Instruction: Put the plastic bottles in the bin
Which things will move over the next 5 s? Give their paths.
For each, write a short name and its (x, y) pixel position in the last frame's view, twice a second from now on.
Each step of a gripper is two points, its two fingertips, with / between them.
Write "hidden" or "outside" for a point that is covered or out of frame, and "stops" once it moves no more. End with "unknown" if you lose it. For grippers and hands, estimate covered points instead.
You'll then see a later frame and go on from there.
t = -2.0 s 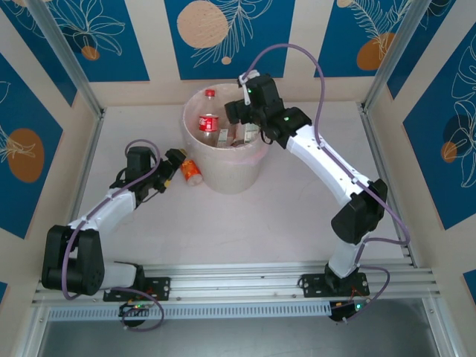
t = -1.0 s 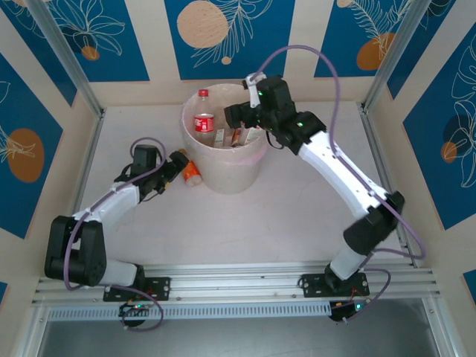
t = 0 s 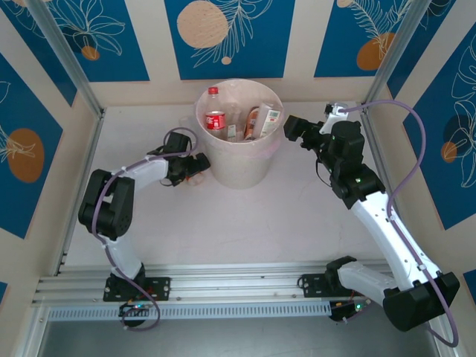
orange-label bottle: (191, 168) (190, 168) (180, 149) (169, 130) (186, 111) (222, 92) (241, 103) (242, 120) stops
robot's left gripper: (185, 178)/(205, 167) (182, 180)/(200, 171) (181, 182)/(192, 177) (170, 155)/(182, 149) (182, 110)/(194, 109) (223, 101)/(236, 106) (233, 100)/(246, 108) (230, 98)/(253, 111) (232, 118)/(255, 120) (236, 112)/(260, 114) (192, 111)/(221, 112)
robot's right gripper: (291, 117)/(318, 123) (297, 116)/(323, 124) (298, 116)/(323, 125) (292, 118)/(316, 126) (293, 118)/(316, 125) (295, 120)/(319, 127) (297, 122)/(320, 129) (298, 122)/(322, 130) stops

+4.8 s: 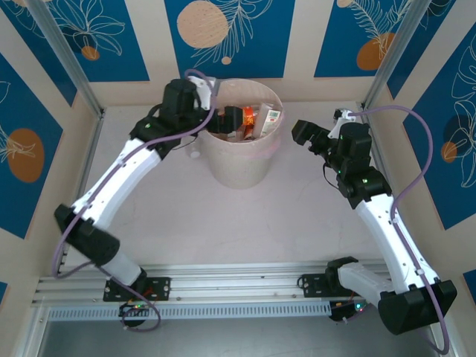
clear bottle with white cap: (190, 137) (190, 137) (190, 137) (190, 137) (189, 137) (184, 140) (176, 134) (172, 109) (193, 88) (233, 90) (242, 95)
robot's left gripper: (216, 111)/(241, 115) (154, 132)/(181, 122) (165, 147)/(187, 136) (178, 128)/(199, 120) (174, 136)/(195, 132) (179, 137)/(189, 135) (168, 130)/(179, 128) (164, 105)/(175, 103) (188, 81)/(200, 89) (240, 80)/(247, 94) (249, 86)/(252, 99)
robot's right gripper: (299, 124)/(323, 133) (302, 125)/(326, 135) (304, 125)/(327, 136) (307, 127)/(330, 139) (308, 130)/(331, 142) (309, 130)/(332, 143) (294, 130)/(317, 136) stops

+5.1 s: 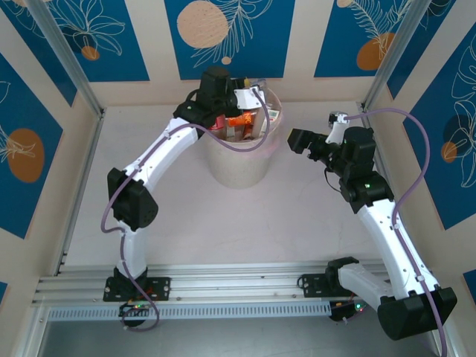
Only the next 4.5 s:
orange-label bottle: (241, 119) (242, 120) (242, 124) (241, 129) stops
clear bottle with white cap: (242, 97) (244, 102) (242, 105) (241, 109) stops
robot's left gripper: (247, 85)/(250, 98) (243, 72)/(249, 104) (247, 85)/(253, 107) (242, 120)/(247, 135) (224, 88)/(242, 103) (219, 95)/(245, 106) (161, 99)/(193, 102) (106, 162)/(134, 148) (107, 186)/(132, 173) (136, 177)/(162, 175)
robot's right gripper: (292, 131)/(316, 135) (293, 131)/(316, 135) (293, 132)/(317, 136) (294, 132)/(317, 136) (280, 129)/(302, 132) (260, 121)/(284, 122) (261, 116)/(288, 116) (312, 122)/(341, 127) (336, 160)/(359, 175) (329, 160)/(352, 172)

